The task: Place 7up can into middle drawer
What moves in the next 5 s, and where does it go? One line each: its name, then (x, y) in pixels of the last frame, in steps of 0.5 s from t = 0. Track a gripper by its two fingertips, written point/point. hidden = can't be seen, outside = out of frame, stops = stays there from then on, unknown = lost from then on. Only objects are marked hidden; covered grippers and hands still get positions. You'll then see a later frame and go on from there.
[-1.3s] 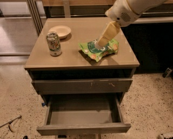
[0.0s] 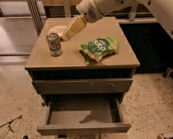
robot gripper with yellow fingers: (64, 39)/(66, 33) (57, 39)/(59, 33) (49, 38)/(52, 32) (50, 42)/(53, 35) (51, 45)/(54, 37) (48, 46)/(51, 38) (46, 48)/(48, 40) (45, 51)/(48, 42) (46, 53)/(48, 44) (46, 52)/(48, 45) (46, 50)/(48, 44)

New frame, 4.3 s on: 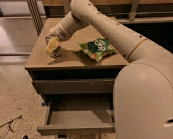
silver-green 7up can: (53, 45) (52, 45) (51, 45) (53, 45) (54, 45) (55, 50) (55, 54) (59, 64) (64, 80) (70, 95) (73, 103)
robot gripper with yellow fingers: (47, 53)/(49, 45) (46, 51)/(48, 44) (46, 50)/(48, 44) (48, 50)/(49, 44) (49, 50)/(51, 44) (49, 56)/(51, 49) (48, 61)/(50, 53) (52, 71)/(54, 62) (57, 86)/(59, 76) (62, 101)/(65, 89) (65, 109)/(69, 96)

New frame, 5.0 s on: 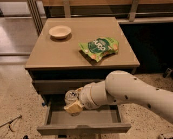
silver-green 7up can: (73, 103) (79, 106) (80, 108) (81, 110) (85, 109) (88, 108) (88, 109) (87, 110) (88, 111) (88, 112) (88, 113)
robot gripper with yellow fingers: (65, 109)/(69, 96) (72, 112)/(75, 99) (74, 115)/(77, 102) (76, 117)/(78, 104) (81, 116)/(82, 103) (84, 114)/(85, 101) (84, 115)/(85, 102) (84, 116)/(85, 103) (84, 117)/(85, 104) (85, 118)/(85, 106) (85, 118)/(85, 107)

